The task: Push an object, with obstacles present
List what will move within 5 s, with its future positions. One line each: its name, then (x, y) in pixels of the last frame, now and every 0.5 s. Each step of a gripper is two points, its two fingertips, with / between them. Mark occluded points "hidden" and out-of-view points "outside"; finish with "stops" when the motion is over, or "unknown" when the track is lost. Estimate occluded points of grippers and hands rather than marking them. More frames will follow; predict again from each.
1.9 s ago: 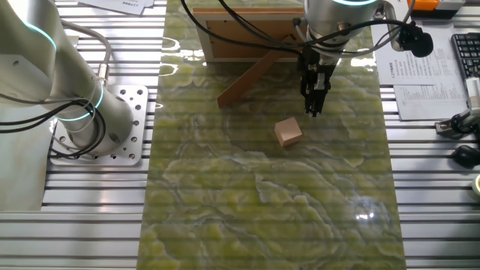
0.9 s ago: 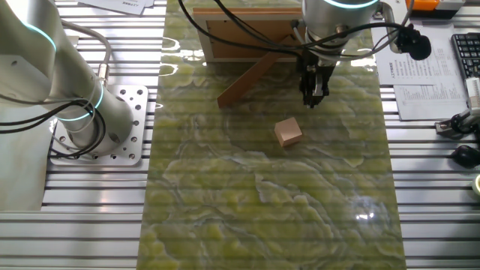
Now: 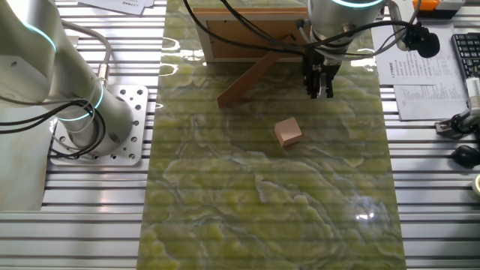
gripper: (310, 92)/(310, 92) (310, 91)/(310, 91) (309, 92)/(309, 92) (301, 98)/(301, 98) (289, 108)/(289, 108) (279, 115)/(279, 115) (271, 120)/(271, 120) (269, 127)/(269, 127) (268, 131)/(268, 131) (268, 134)/(268, 134) (276, 136)/(276, 136)

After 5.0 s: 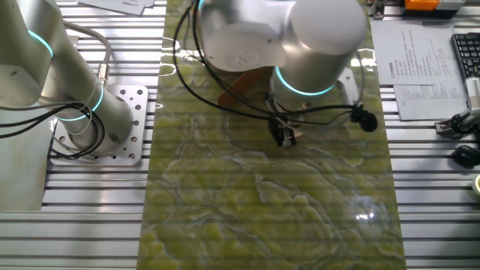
small wooden cube: (289, 131) (294, 130) (299, 128) (306, 127) (312, 125) (318, 123) (319, 119) (322, 116) (324, 113) stops
gripper: (276, 136)/(276, 136) (283, 138)/(283, 138) (289, 138)/(289, 138) (298, 138)/(298, 138) (309, 137)/(309, 137) (315, 135)/(315, 135) (316, 131)/(316, 131) (319, 128)/(319, 128) (323, 123)/(323, 123) stops

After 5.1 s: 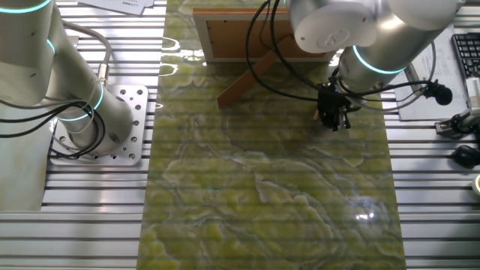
small wooden cube: (326, 111) (326, 111) (326, 111) (327, 110) (334, 107) (343, 106) (350, 103) (355, 101) (356, 100) stops
gripper: (320, 123)/(320, 123) (320, 123)/(320, 123) (311, 118)/(311, 118) (315, 117)/(315, 117) (326, 114)/(326, 114) (335, 111)/(335, 111) (342, 108)/(342, 108) (347, 106)/(347, 106) (350, 105)/(350, 105) (353, 102)/(353, 102) (354, 106)/(354, 106)

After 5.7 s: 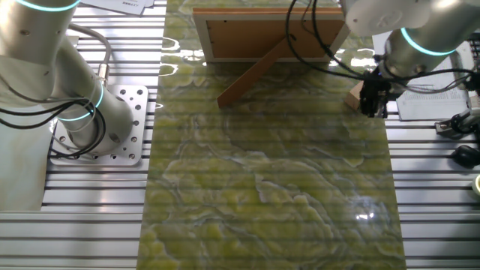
small wooden cube: (358, 97) (358, 96) (358, 95) (360, 93) (361, 90) stops
gripper: (360, 112)/(360, 112) (362, 110)/(362, 110) (361, 106)/(361, 106) (362, 95)/(362, 95) (364, 90)/(364, 90) (369, 97)/(369, 97) (369, 99)/(369, 99) (370, 98)/(370, 98) (366, 108)/(366, 108) (370, 108)/(370, 108) (369, 102)/(369, 102)

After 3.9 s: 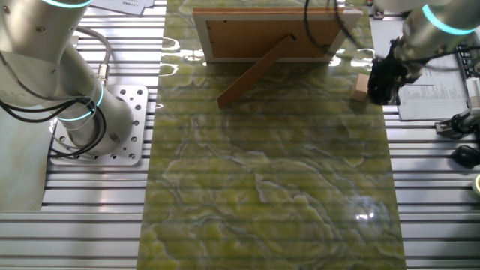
small wooden cube: (363, 89) (363, 88) (363, 87) (361, 83) (360, 77) (358, 73) (357, 69) (356, 65) (355, 59) (355, 55) (355, 54)
gripper: (367, 106)/(367, 106) (370, 108)/(370, 108) (369, 103)/(369, 103) (365, 95)/(365, 95) (363, 91)/(363, 91) (362, 86)/(362, 86) (364, 81)/(364, 81) (361, 77)/(361, 77) (361, 71)/(361, 71) (364, 64)/(364, 64) (365, 63)/(365, 63)

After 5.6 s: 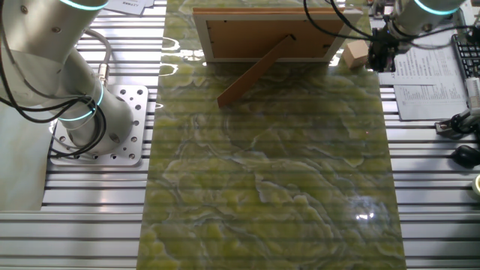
small wooden cube: (355, 54) (355, 54) (355, 53) (353, 51) (350, 47) (346, 43) (343, 42) (340, 42) (337, 42) stops
gripper: (368, 70)/(368, 70) (367, 68)/(367, 68) (365, 65)/(365, 65) (365, 65)/(365, 65) (364, 63)/(364, 63) (353, 49)/(353, 49) (348, 46)/(348, 46) (353, 45)/(353, 45) (363, 43)/(363, 43) (365, 41)/(365, 41) (361, 39)/(361, 39)

